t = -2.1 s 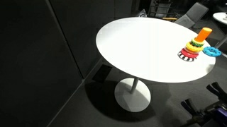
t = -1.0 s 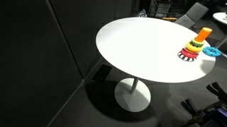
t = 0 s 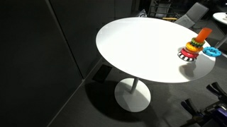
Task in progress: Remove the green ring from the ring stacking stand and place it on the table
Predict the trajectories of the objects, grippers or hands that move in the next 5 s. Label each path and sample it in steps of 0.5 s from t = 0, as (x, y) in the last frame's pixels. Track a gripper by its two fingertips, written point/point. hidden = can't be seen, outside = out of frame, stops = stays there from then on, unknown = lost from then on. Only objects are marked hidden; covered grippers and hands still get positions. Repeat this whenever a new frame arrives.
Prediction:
gripper: outside outside/(224, 21) outside/(222, 21) (222, 25)/(211, 29) (213, 32)/(202, 36) (208, 37)/(198, 41) (206, 37)/(196, 42) (205, 36)/(195, 41) (205, 36)/(195, 41) (210, 39)/(200, 43) (215, 39)/(204, 44)

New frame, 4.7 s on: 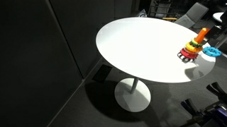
light green ring: (196, 43) (196, 43) (196, 43) (196, 42) (196, 41) (196, 40) (197, 39) (203, 31) (209, 22) (206, 27) (200, 34)
gripper: (213, 39)/(203, 44) (214, 40)/(204, 44) (212, 40)/(202, 45) (210, 41)/(199, 46) (208, 41)/(197, 46) (203, 43)/(197, 46) (204, 41)/(197, 44) (210, 35)/(203, 38) (220, 26)/(212, 28) (218, 27)/(211, 30) (210, 39)/(204, 42)

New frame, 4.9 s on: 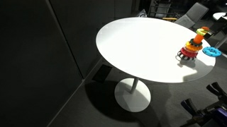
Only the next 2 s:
light green ring: (202, 32) (196, 41) (190, 51) (186, 66) (186, 77)
gripper: (212, 35)/(205, 38) (206, 46)/(200, 49) (201, 51)/(195, 54) (203, 51)/(193, 56) (212, 53)/(203, 58)

